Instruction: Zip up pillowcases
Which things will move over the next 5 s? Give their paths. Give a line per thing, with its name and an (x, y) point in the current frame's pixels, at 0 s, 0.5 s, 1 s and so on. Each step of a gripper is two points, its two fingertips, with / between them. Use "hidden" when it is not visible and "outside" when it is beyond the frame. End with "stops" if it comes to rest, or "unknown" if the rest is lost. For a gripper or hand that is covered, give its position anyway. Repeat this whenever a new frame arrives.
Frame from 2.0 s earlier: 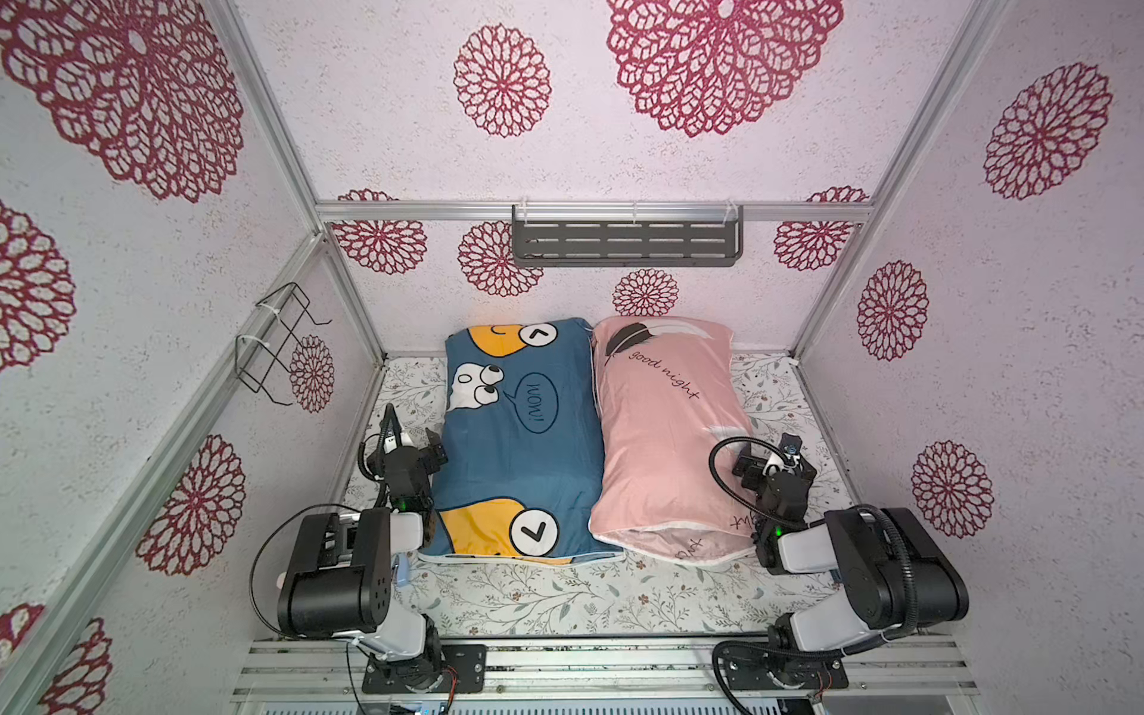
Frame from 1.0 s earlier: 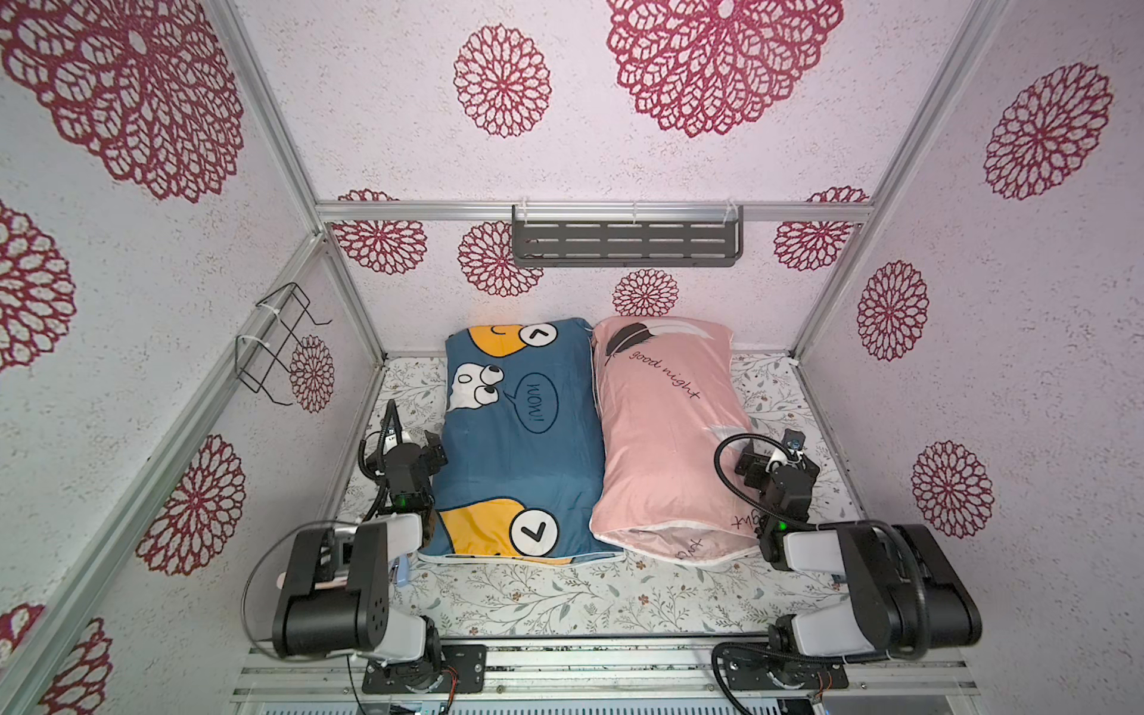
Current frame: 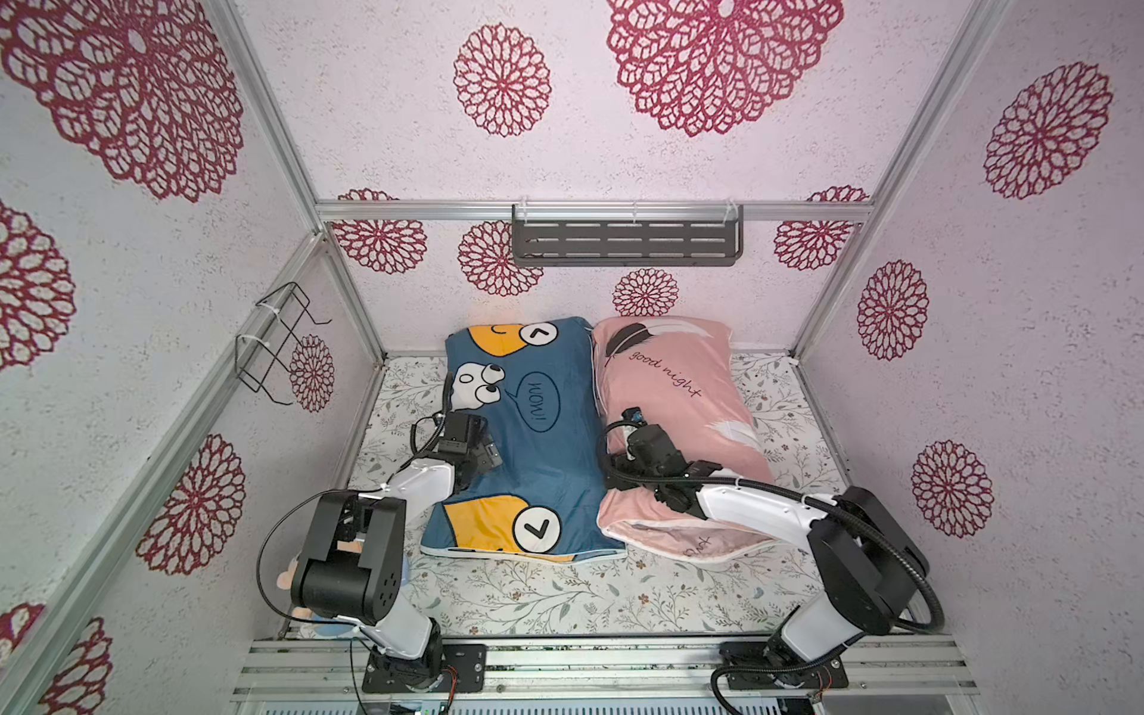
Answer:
blue cartoon pillow: (524, 442) (553, 434) stops
pink good night pillow: (677, 440) (717, 436) stops
robot's left gripper: (453, 472)/(491, 452) (504, 455)/(544, 442) (470, 489)/(516, 479) (472, 549)/(500, 536) (485, 547)/(505, 539) (484, 552)/(504, 544) (495, 545)/(498, 544) (506, 520)/(507, 520) (516, 507)/(517, 506) stops
robot's right gripper: (601, 463)/(638, 455) (663, 457)/(702, 455) (602, 486)/(637, 473) (613, 464)/(643, 461) (615, 462)/(644, 461) (617, 462)/(645, 460) (619, 462)/(647, 460) (617, 481)/(642, 478) (546, 517)/(556, 516) (530, 509)/(537, 509) (528, 509)/(534, 510)

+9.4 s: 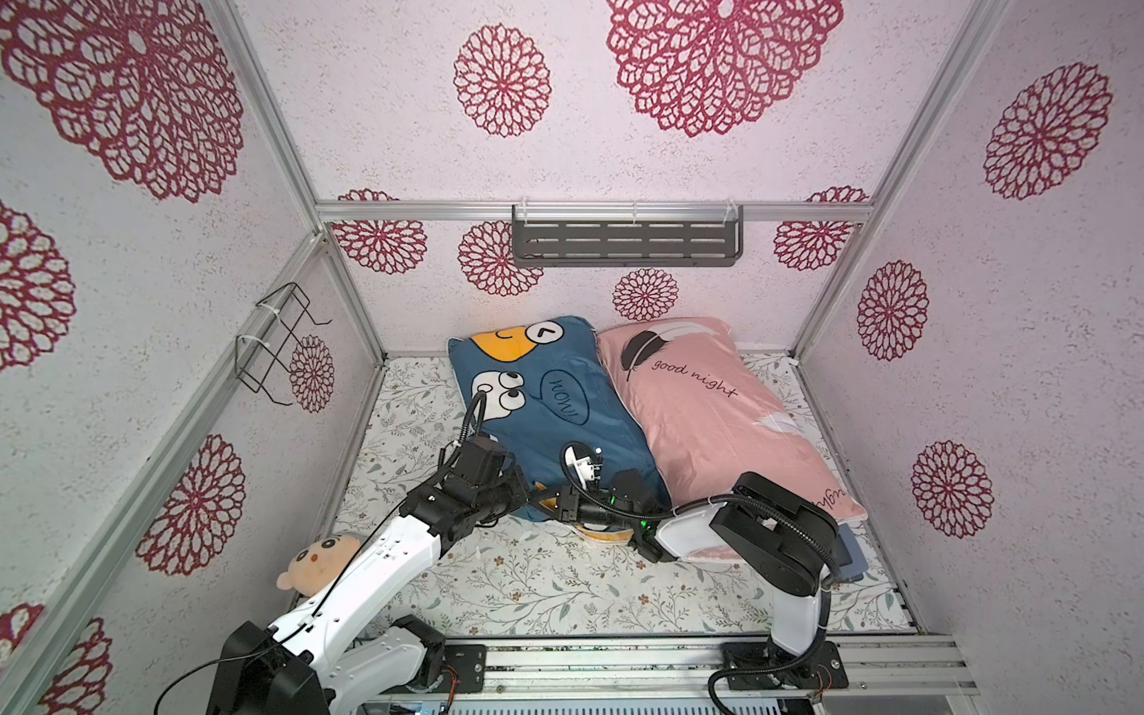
robot's left gripper: (528, 490)/(529, 489) (529, 490)/(530, 490) (529, 491)/(531, 490) (529, 491)/(530, 491) (526, 492)/(527, 491) (505, 500)/(506, 499) (493, 508)/(494, 507) (482, 508)/(483, 508) (469, 516)/(470, 515) stops
robot's right gripper: (527, 497)/(532, 500) (529, 499)/(533, 501) (530, 498)/(533, 500) (533, 499)/(534, 499) (535, 501)/(536, 501) (540, 510)/(541, 510) (550, 510)/(551, 510) (566, 518)/(568, 518) (593, 529)/(594, 529) (631, 534)/(633, 534) (660, 538)/(662, 539)

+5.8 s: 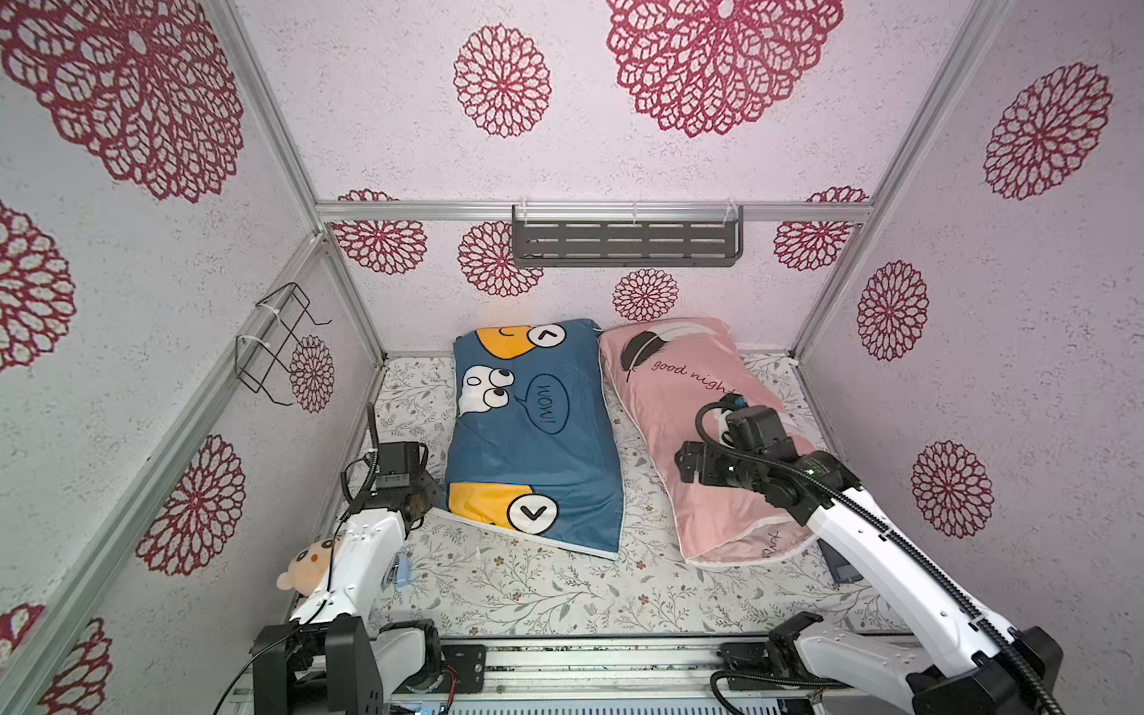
pink good night pillow: (719, 440) (719, 440) (712, 440) (699, 442) (690, 442) (682, 439) stops
robot's left gripper: (412, 506)/(432, 488) (487, 416)/(536, 404) (611, 445)/(656, 449) (653, 423)/(693, 426) (659, 431)/(692, 427) (639, 411)/(670, 404) (638, 408)/(667, 400) (639, 409)/(666, 401) (638, 408)/(665, 401) (617, 400)/(653, 390) (632, 376)/(661, 366)
robot's right gripper: (676, 458)/(723, 463) (804, 447)/(851, 476) (773, 453)/(810, 480) (715, 461)/(749, 482) (749, 470)/(787, 495) (744, 483)/(776, 510) (753, 509)/(781, 545) (760, 483)/(777, 508) (766, 491)/(772, 501) (772, 493)/(774, 494) (763, 496)/(764, 497)

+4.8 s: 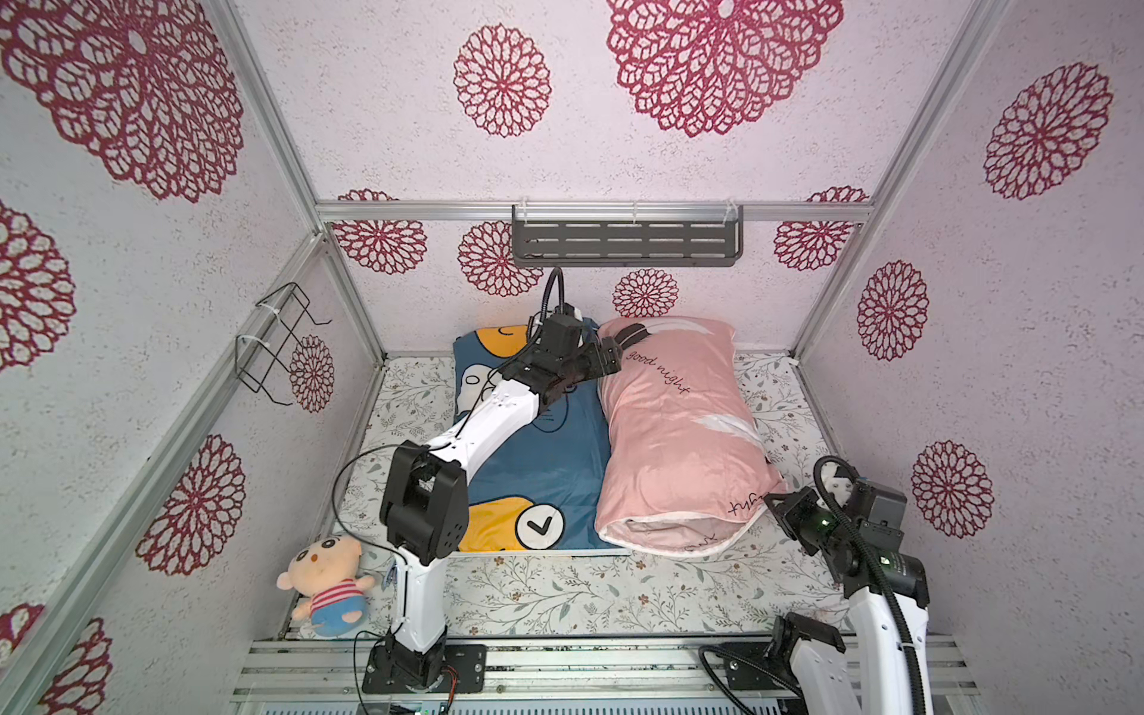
robot's left gripper: (586, 362)/(624, 352) (691, 450)/(709, 435) (738, 484)/(745, 470) (754, 486)/(760, 474) (754, 490)/(760, 478) (753, 490)/(758, 479) (754, 489)/(760, 476) (756, 487)/(762, 475) (757, 485)/(761, 475) (759, 486)/(762, 480) (760, 487)/(762, 485)
robot's right gripper: (765, 498)/(766, 500) (765, 490)/(766, 492) (762, 481)/(763, 482) stops

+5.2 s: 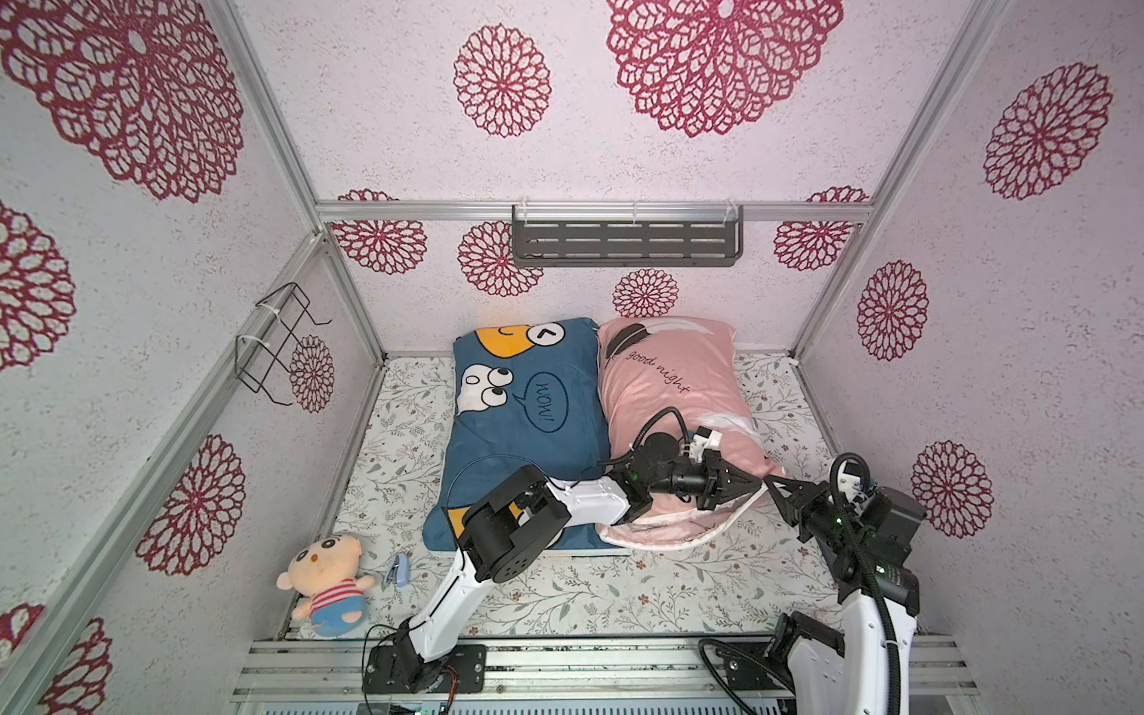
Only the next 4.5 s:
robot's left gripper: (761, 487)/(762, 485) (761, 487)/(761, 487) (760, 488)/(760, 488) (755, 493)/(755, 493) (742, 499)/(743, 499) (732, 506)/(733, 506) (719, 511)/(720, 511) (704, 516)/(705, 516) (684, 525)/(684, 525) (662, 539)/(662, 539)
robot's right gripper: (764, 478)/(765, 479) (766, 476)/(766, 477) (770, 469)/(770, 470) (774, 462)/(774, 464) (780, 452)/(780, 453) (780, 450)/(781, 452) (784, 443)/(784, 445) (793, 431)/(793, 432) (798, 421)/(799, 423) (802, 415)/(802, 416)

